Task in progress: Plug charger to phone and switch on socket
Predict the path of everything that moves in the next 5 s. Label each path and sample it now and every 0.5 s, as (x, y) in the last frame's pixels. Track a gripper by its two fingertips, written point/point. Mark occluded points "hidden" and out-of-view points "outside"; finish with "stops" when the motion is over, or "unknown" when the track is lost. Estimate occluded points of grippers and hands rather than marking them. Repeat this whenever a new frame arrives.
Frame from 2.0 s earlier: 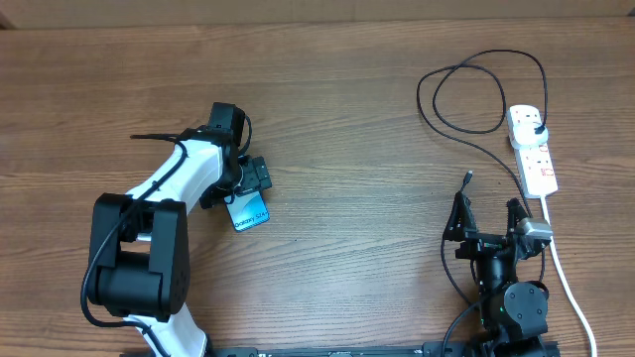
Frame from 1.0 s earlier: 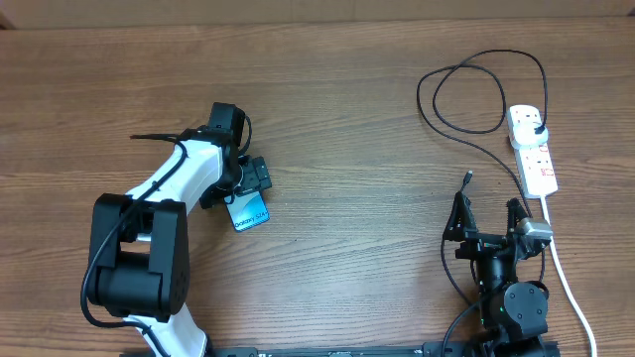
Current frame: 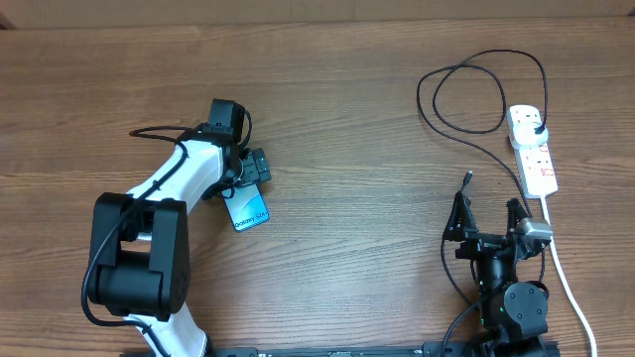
Galaxy phone with blue screen: (241, 195) (242, 197) (243, 200) (242, 200) (242, 200) (244, 199) (244, 199) (243, 200) (238, 203) (233, 206) (239, 198)
robot's left gripper: (218, 188)/(260, 174) (220, 193)/(256, 182) (219, 205)/(261, 193) (221, 208)/(261, 196) (222, 202)/(260, 185) (229, 219)/(268, 200) (226, 217)/(263, 195) (222, 217)/(258, 197) (214, 217)/(253, 199) (217, 214)/(249, 200) (227, 203)/(261, 189)

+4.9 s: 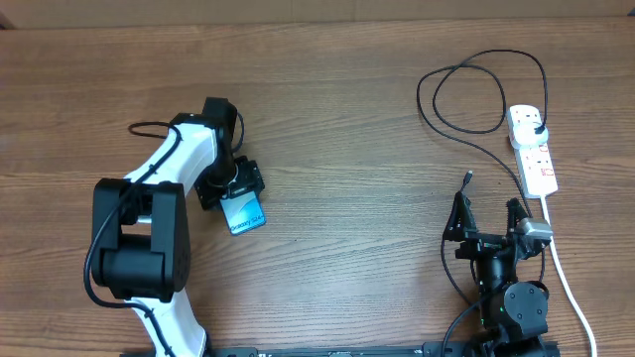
Galaxy phone with blue screen: (237, 199) (249, 193) (258, 188) (268, 187) (268, 187) (270, 188) (274, 188) (277, 188) (276, 189) (279, 191) (294, 195)
robot's left gripper: (223, 205)/(257, 192) (236, 200)/(269, 184) (246, 196)/(277, 179) (248, 195)/(280, 178) (234, 187)/(277, 172) (243, 172)/(287, 160) (252, 190)/(293, 180) (261, 176)/(301, 169) (256, 185)/(297, 180) (261, 185)/(295, 183) (285, 187)/(316, 183)
robot's right gripper: (460, 195)/(508, 201) (428, 208)/(471, 198) (432, 177)/(483, 174) (351, 173)/(390, 172) (334, 172)/(373, 174) (336, 170)/(375, 171) (337, 169)/(376, 171) (338, 175)/(377, 177) (337, 178)/(377, 184) (329, 186)/(366, 194) (303, 206)/(334, 214)

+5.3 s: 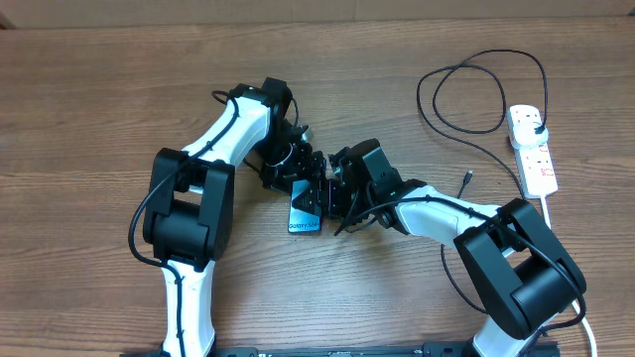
Galaxy phone with blue screen: (308, 198) (310, 200) (308, 200) (316, 177) (313, 152) (307, 138) (305, 135) (295, 144) (278, 162) (280, 180) (291, 194)
robot's left gripper: (295, 191)/(325, 186) (298, 193)/(328, 187) (297, 194)/(334, 186) (315, 175)/(339, 166) (328, 146)/(338, 142) (324, 129)/(325, 126) (322, 126)/(322, 126) (312, 136)/(313, 136) (284, 158)/(285, 158) (292, 179)/(292, 179) (302, 187)/(303, 187)
robot's right gripper: (297, 205)/(318, 211) (305, 205)/(314, 209) (310, 208)/(310, 208) (316, 185)/(316, 185) (312, 163)/(312, 163) (309, 153)/(309, 153) (307, 152)/(309, 153) (329, 143)/(335, 150) (352, 165)/(366, 176) (363, 166)/(393, 184) (364, 167)/(394, 184)

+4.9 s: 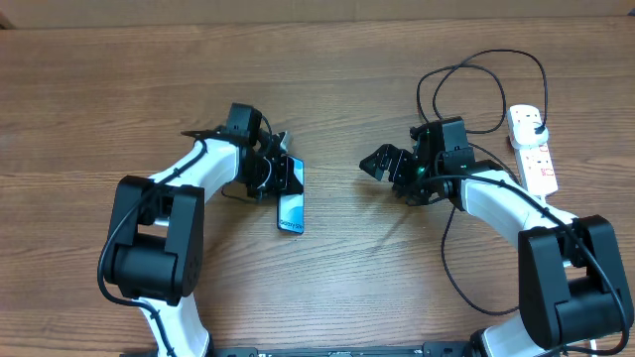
robot's right gripper: (364, 166)/(394, 184) (385, 185)/(385, 185) (415, 171)/(449, 186) (420, 170)/(465, 188) (421, 177)/(465, 194) (421, 185)/(464, 202) (424, 185)/(467, 202) (424, 191)/(466, 208) (424, 187)/(462, 204) (429, 192)/(465, 206) (455, 175)/(486, 190)

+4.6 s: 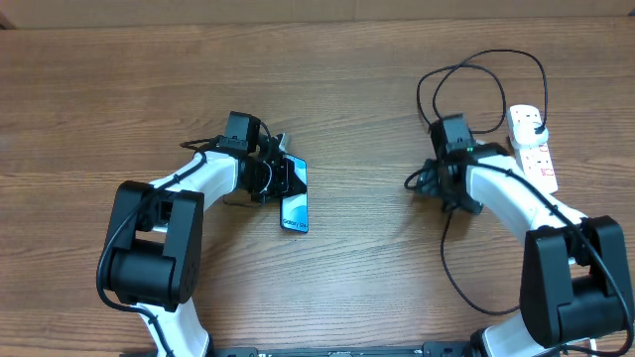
robot's right gripper: (430, 183)/(467, 197) (459, 175)/(488, 190) (455, 183)/(468, 189) (455, 181)/(464, 186) (447, 183)/(447, 183) (396, 199)/(396, 199) (386, 200)/(397, 199) (386, 194)/(409, 192) (413, 194)/(435, 194) (383, 196)/(405, 195) (390, 197)/(413, 195)

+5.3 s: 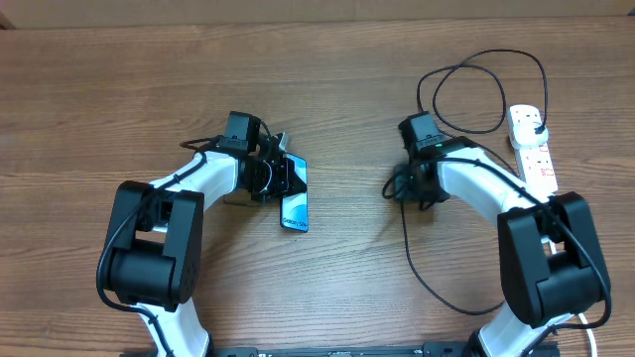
Galaxy phone with blue screen: (294, 193) (294, 193) (294, 193) (294, 193) (295, 188) (298, 170) (305, 133) (314, 112) (329, 115) (338, 116) (337, 115)
robot's left gripper: (303, 188)/(304, 187) (303, 188)/(304, 187) (303, 188)/(304, 187) (303, 188)/(304, 188) (303, 189)/(303, 189) (307, 149)/(307, 149) (309, 103)/(309, 103) (333, 100)/(333, 100) (339, 101)/(339, 101) (348, 102)/(348, 102) (353, 103)/(354, 102)
robot's right gripper: (401, 192)/(422, 193) (396, 193)/(414, 192) (398, 193)/(411, 192) (401, 192)/(410, 191) (404, 192)/(404, 192) (399, 191)/(399, 191) (385, 187)/(385, 187) (371, 187)/(371, 187) (367, 183)/(367, 183) stops

